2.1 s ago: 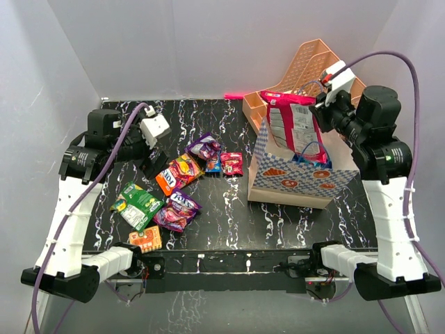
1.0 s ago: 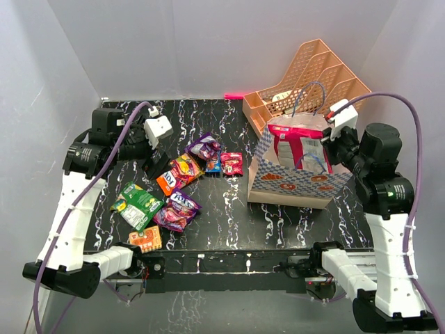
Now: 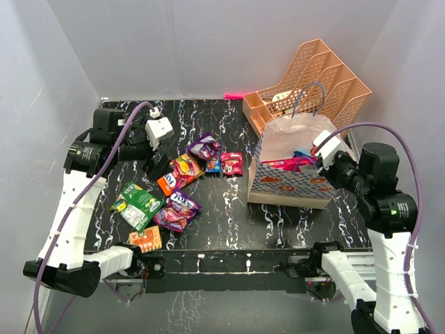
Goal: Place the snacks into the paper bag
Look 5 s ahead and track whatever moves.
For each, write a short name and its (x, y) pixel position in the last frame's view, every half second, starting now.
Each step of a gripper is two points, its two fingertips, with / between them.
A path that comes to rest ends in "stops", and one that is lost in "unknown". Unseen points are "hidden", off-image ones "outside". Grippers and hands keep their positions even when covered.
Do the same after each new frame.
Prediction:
green snack bag: (137, 206) (137, 206) (137, 206) (137, 206) (137, 206) (137, 206) (137, 206) (140, 205) (143, 199) (141, 183) (158, 164)
robot's left gripper: (163, 146)/(175, 170) (164, 148)/(175, 171) (160, 143)/(175, 164) (146, 141)/(167, 154) (142, 164)/(163, 173) (110, 190)/(131, 191) (117, 205)/(135, 206) (125, 203)/(133, 204) (126, 192)/(128, 192) (126, 177)/(126, 177) (141, 152)/(141, 152)
robot's right gripper: (320, 163)/(321, 162) (315, 168)/(319, 163) (315, 157)/(327, 147) (307, 130)/(323, 120) (294, 116)/(311, 104) (285, 122)/(300, 109) (285, 122)/(300, 108) (289, 121)/(306, 107) (290, 121)/(307, 106) (287, 112)/(304, 96) (241, 115)/(250, 95)

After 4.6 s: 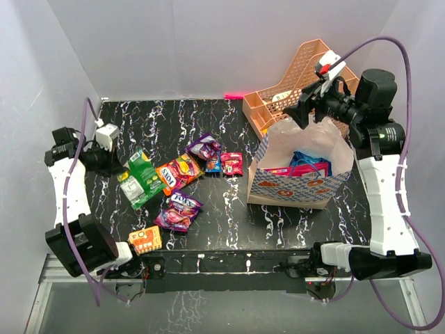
green snack bag: (140, 180) (162, 160) (181, 148) (190, 153) (195, 157) (200, 150) (230, 118) (279, 110) (303, 126) (311, 140) (307, 155)
robot's left gripper: (126, 171)/(126, 171) (147, 148)/(147, 148) (166, 138)/(166, 138) (173, 140)/(173, 140) (179, 145)/(179, 145) (170, 140)/(180, 156) (160, 135)/(175, 155) (156, 135)/(173, 155) (156, 137)/(173, 156) stops
robot's right gripper: (285, 108)/(301, 92) (227, 122)/(235, 103) (197, 134)/(203, 117) (193, 134)/(197, 123) (192, 133)/(192, 131) (195, 131)/(195, 130) (233, 98)/(234, 96) (287, 91)/(288, 90) (307, 105)/(308, 103) (304, 124)/(305, 122) (298, 140)/(299, 138)

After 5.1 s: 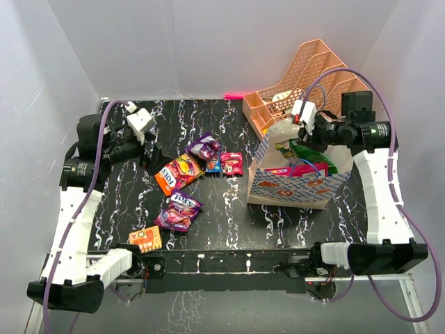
green snack bag: (306, 157) (287, 164) (280, 165) stops
purple candy bag: (204, 148) (204, 148) (204, 148) (204, 148) (204, 148) (204, 148) (204, 148) (204, 146) (205, 138) (215, 130) (220, 150)
robot's left gripper: (158, 139)/(174, 159) (157, 139)/(173, 158) (157, 144)/(173, 162) (154, 152)/(172, 167) (155, 153)/(172, 165) (172, 147)/(189, 155) (198, 145)/(209, 150) (205, 148)/(205, 148) (202, 136)/(203, 136) (208, 133)/(208, 134) (215, 151)/(215, 151)
robot's right gripper: (297, 141)/(297, 139) (284, 155)/(284, 153) (284, 158)/(286, 150) (285, 153)/(293, 136) (283, 132)/(298, 114) (278, 130)/(294, 114) (281, 132)/(297, 116) (282, 136)/(299, 120) (274, 127)/(289, 108) (245, 137)/(252, 109) (235, 157)/(235, 127)

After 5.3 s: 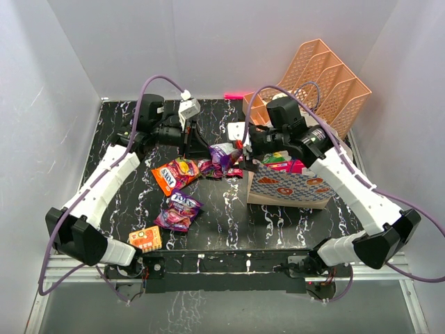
purple candy bag: (220, 160) (219, 164) (225, 158) (246, 134) (284, 111) (301, 128) (306, 140) (308, 148) (310, 161) (310, 167) (310, 167)
robot's left gripper: (217, 158)/(217, 158) (217, 160)/(217, 161) (213, 155)/(212, 167) (199, 143)/(201, 163) (194, 138)/(199, 159) (193, 139)/(199, 159) (193, 140)/(199, 160) (193, 141)/(198, 162) (192, 142)/(198, 162) (187, 142)/(197, 160) (167, 153)/(183, 165)
robot's right gripper: (231, 166)/(229, 141) (230, 163)/(229, 154) (238, 158)/(238, 155) (252, 140)/(253, 137) (308, 118)/(310, 116) (321, 140)/(324, 138) (322, 150)/(325, 148) (325, 154)/(329, 151) (324, 155)/(333, 149) (317, 148)/(332, 138) (304, 135)/(323, 121)

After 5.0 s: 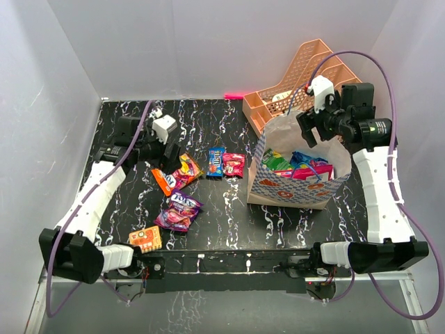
orange Fox's candy bag: (177, 173) (177, 173) (177, 173) (177, 173) (177, 173) (177, 173) (175, 171) (171, 152) (183, 144) (189, 139) (192, 140)
robot's left gripper: (166, 154)/(182, 166) (151, 173)/(167, 176) (159, 167)/(174, 171) (174, 155)/(187, 160) (181, 160)/(188, 163) (184, 162)/(185, 162) (181, 160)/(181, 161) (175, 138)/(175, 138) (187, 129)/(187, 129) (196, 125)/(196, 125) (197, 125)/(197, 125)
robot's right gripper: (303, 134)/(322, 121) (287, 134)/(307, 119) (285, 136)/(305, 120) (285, 138)/(304, 122) (285, 140)/(304, 124) (285, 140)/(304, 124) (285, 141)/(304, 125) (280, 138)/(298, 120) (258, 123)/(270, 102) (213, 138)/(220, 118) (207, 143)/(212, 127)

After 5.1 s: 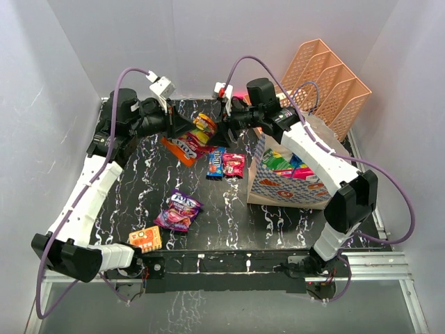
orange Fox's candy bag: (193, 140) (194, 142) (231, 110) (259, 117) (287, 128) (304, 140) (298, 146) (282, 163) stops
robot's left gripper: (197, 127)/(197, 127) (192, 127)/(195, 130) (157, 112)/(174, 123) (147, 126)/(167, 133) (147, 135)/(167, 143) (148, 136)/(168, 144) (149, 136)/(169, 145) (149, 136)/(169, 145) (151, 150)/(169, 161) (160, 186)/(171, 202) (169, 204)/(175, 216)
robot's right gripper: (207, 142)/(210, 130) (207, 139)/(208, 136) (244, 111)/(246, 108) (300, 106)/(303, 104) (322, 128)/(326, 126) (318, 144)/(321, 141) (313, 144)/(315, 141) (302, 150)/(313, 130) (289, 126)/(304, 110) (277, 122)/(291, 106) (277, 124)/(292, 106)

